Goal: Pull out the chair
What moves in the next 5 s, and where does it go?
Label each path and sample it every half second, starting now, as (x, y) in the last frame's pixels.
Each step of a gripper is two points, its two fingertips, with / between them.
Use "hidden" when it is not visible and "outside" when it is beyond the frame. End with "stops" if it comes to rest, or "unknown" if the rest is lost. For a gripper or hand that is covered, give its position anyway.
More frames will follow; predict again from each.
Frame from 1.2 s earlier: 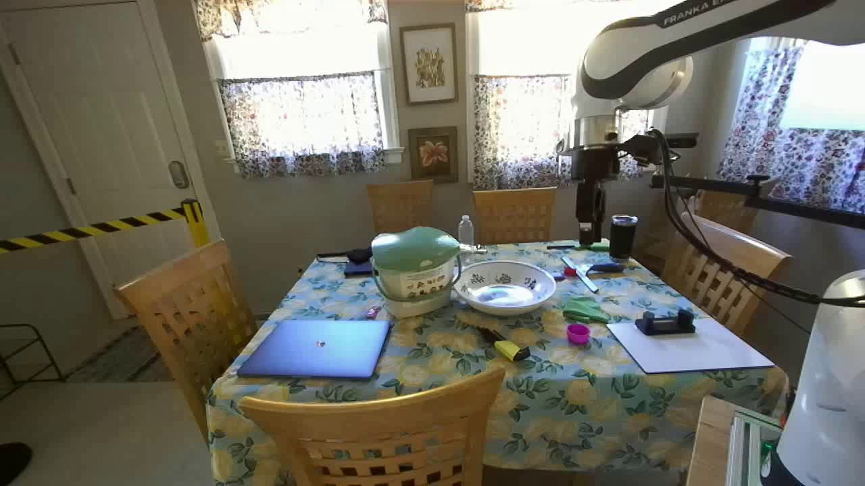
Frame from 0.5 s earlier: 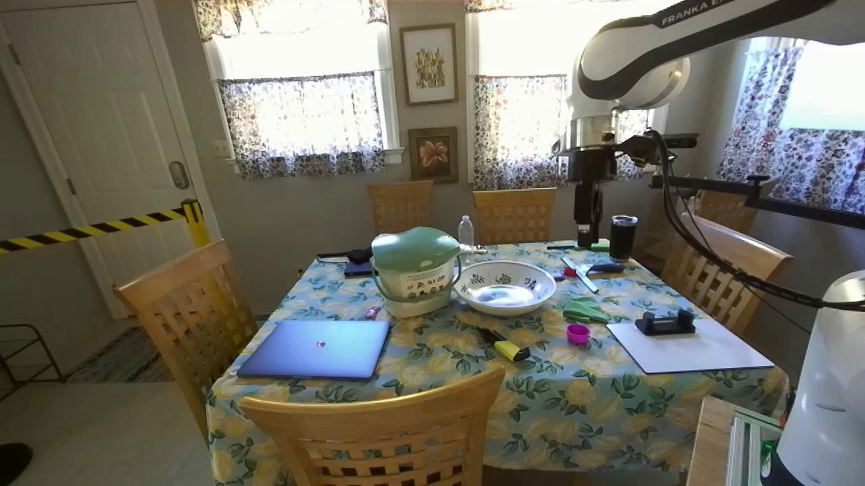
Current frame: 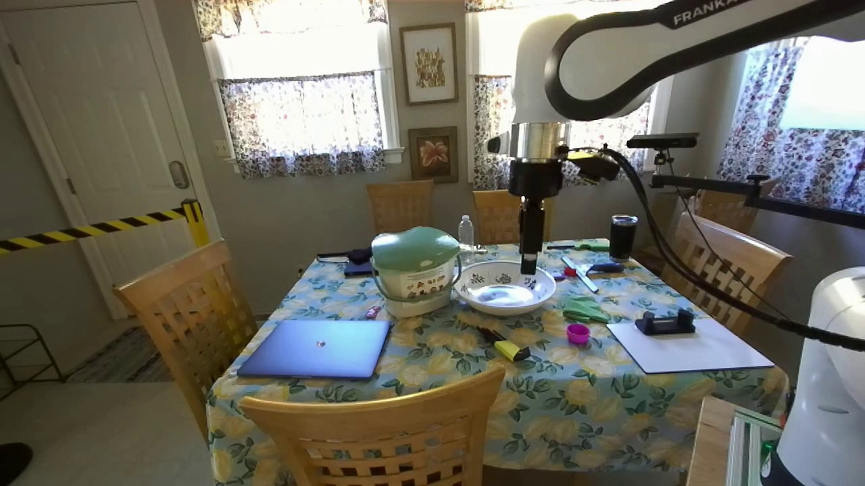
wooden lattice-back chair: (378, 440) (378, 440) (378, 440) (378, 440) (378, 440) (378, 440) (378, 440) (378, 441) (376, 451) (390, 469) (486, 478)
gripper: (529, 252)/(530, 271) (468, 284)/(475, 321) (464, 297)/(472, 337) (455, 342)/(465, 386) (430, 364)/(438, 410) (423, 379)/(429, 413) (422, 388)/(426, 409) (423, 393)/(426, 407) (421, 406)/(425, 420) (419, 441)/(424, 458) outside

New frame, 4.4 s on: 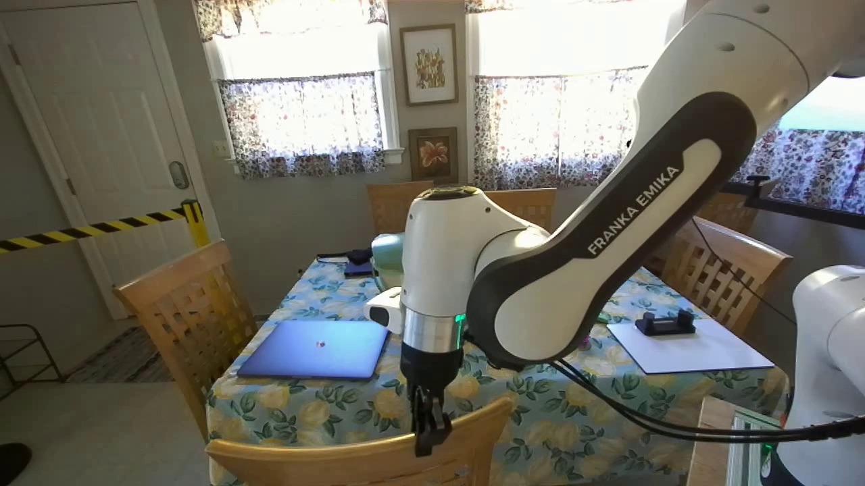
wooden lattice-back chair: (370, 467) (467, 476) (524, 482) hidden hidden hidden hidden hidden hidden hidden hidden
gripper: (418, 432)/(422, 447) (425, 485)/outside outside outside outside outside outside outside (496, 405)/(525, 482) (523, 326)/(522, 360) (542, 292)/(522, 310)

